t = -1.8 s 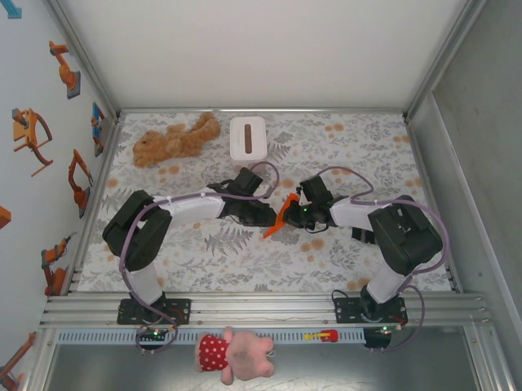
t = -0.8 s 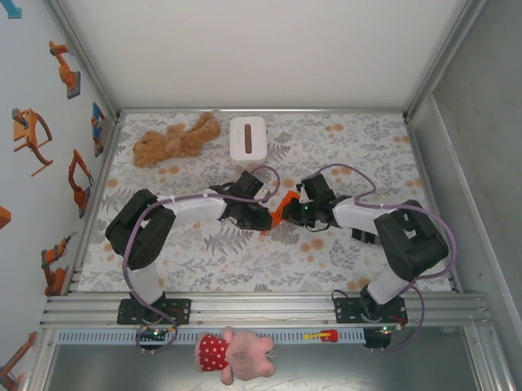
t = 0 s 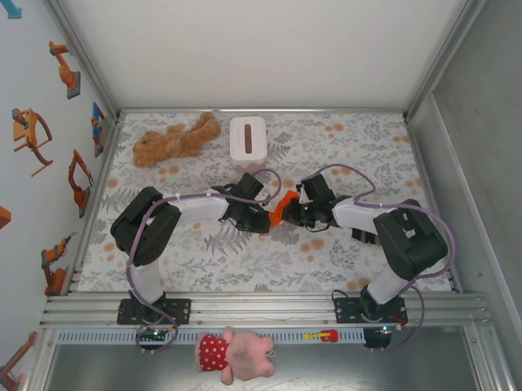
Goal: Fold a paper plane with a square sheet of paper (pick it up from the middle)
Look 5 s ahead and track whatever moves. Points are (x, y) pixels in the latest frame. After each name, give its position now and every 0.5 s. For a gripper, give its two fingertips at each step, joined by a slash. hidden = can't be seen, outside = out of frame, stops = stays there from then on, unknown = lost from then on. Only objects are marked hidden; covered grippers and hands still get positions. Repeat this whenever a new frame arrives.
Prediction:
robot's right gripper: (282, 217)/(283, 217) (279, 211)/(281, 212) (274, 205)/(275, 206) (275, 208)/(277, 209) (276, 209)/(277, 210) stops

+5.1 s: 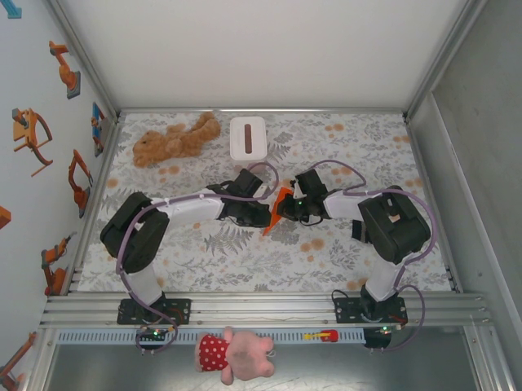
robot's left gripper: (268, 223)/(270, 223) (274, 225)/(275, 225) (274, 226)/(275, 226) (270, 230)/(271, 230) (261, 238)/(262, 238) (272, 221)/(272, 221) (275, 224)/(275, 224) (275, 224)/(275, 224) (275, 224)/(275, 224) (283, 213)/(285, 213) (286, 215)/(287, 215)
robot's right gripper: (277, 212)/(278, 213) (277, 213)/(278, 213) (278, 213)/(279, 213) (278, 213)/(279, 213) (278, 213)/(279, 213) (278, 213)/(279, 214) (281, 214)/(281, 215) (289, 202)/(290, 203) (292, 203)/(293, 204) (294, 205)/(294, 205) (297, 203)/(297, 204)

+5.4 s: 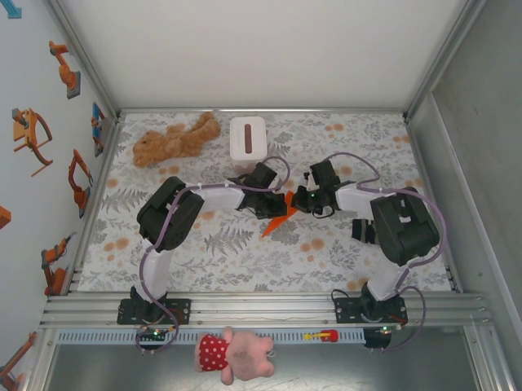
robot's left gripper: (286, 215)/(287, 215) (286, 216)/(286, 215) (286, 215)/(286, 215) (286, 215)/(287, 215) (291, 214)/(292, 213) (282, 221)/(284, 221) (264, 233)/(268, 233) (221, 199)/(243, 197) (196, 211)/(222, 205) stops
robot's right gripper: (292, 205)/(292, 205) (307, 201)/(307, 201) (313, 193)/(313, 193) (296, 207)/(296, 207) (295, 205)/(295, 205) (294, 204)/(294, 204) (294, 203)/(294, 203) (288, 197)/(303, 203) (273, 201)/(290, 207) (284, 206)/(296, 212) (287, 209)/(293, 212)

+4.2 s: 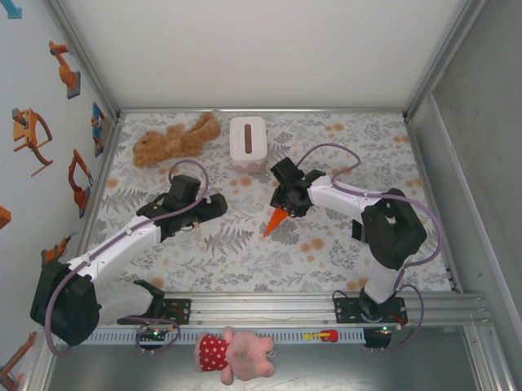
orange paper plane: (284, 208) (284, 208) (285, 209) (269, 198) (254, 199) (259, 210) (259, 211) (261, 209) (262, 211) (262, 214) (262, 216)
robot's left gripper: (196, 211)/(221, 205) (197, 212)/(222, 205) (197, 213)/(222, 206) (191, 212)/(214, 201) (200, 213)/(219, 200) (228, 217)/(242, 209) (243, 209)/(251, 205) (246, 207)/(246, 207) (244, 212)/(245, 212) (247, 210)/(248, 210) (249, 211)/(249, 211)
robot's right gripper: (277, 204)/(292, 209) (286, 206)/(295, 210) (290, 211)/(292, 212) (275, 192)/(275, 192) (257, 204)/(257, 204) (267, 209)/(267, 209) (267, 210)/(267, 210) (273, 208)/(273, 208) (280, 211)/(280, 211) (278, 206)/(285, 209) (263, 221)/(271, 223)

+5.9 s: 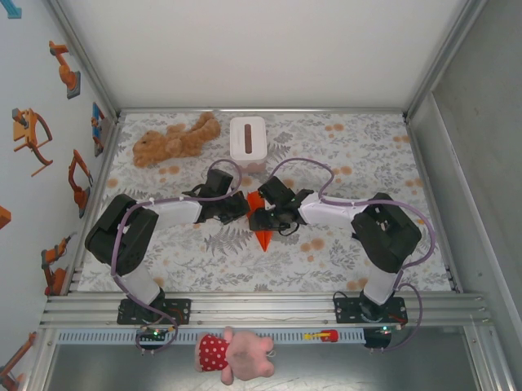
orange paper plane: (262, 218) (263, 218) (267, 217) (280, 207) (292, 190) (292, 188) (292, 185) (293, 176) (294, 166) stops
robot's left gripper: (249, 210)/(250, 210) (249, 211)/(250, 211) (241, 210)/(249, 206) (203, 207)/(224, 196) (188, 213)/(212, 201) (187, 213)/(212, 201) (187, 214)/(212, 202) (187, 215)/(212, 204) (188, 215)/(213, 204) (185, 206)/(210, 195) (156, 184)/(183, 172)
robot's right gripper: (253, 226)/(265, 226) (254, 226)/(265, 225) (263, 227)/(268, 227) (282, 215)/(283, 215) (292, 194)/(294, 194) (292, 198)/(299, 198) (292, 197)/(302, 196) (292, 181)/(303, 181) (292, 176)/(301, 176) (292, 171)/(303, 172) (324, 153)/(354, 156)

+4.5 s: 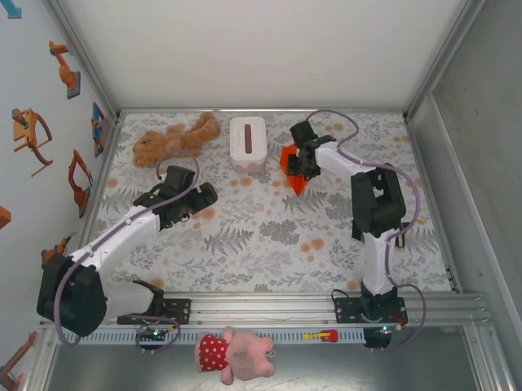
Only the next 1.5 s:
robot's left gripper: (185, 207)/(210, 195) (157, 185)/(184, 172) (128, 194)/(157, 184) (140, 191)/(167, 187)
robot's right gripper: (292, 171)/(303, 172) (323, 153)/(352, 156) (379, 182)/(408, 196) (366, 185)/(394, 193)

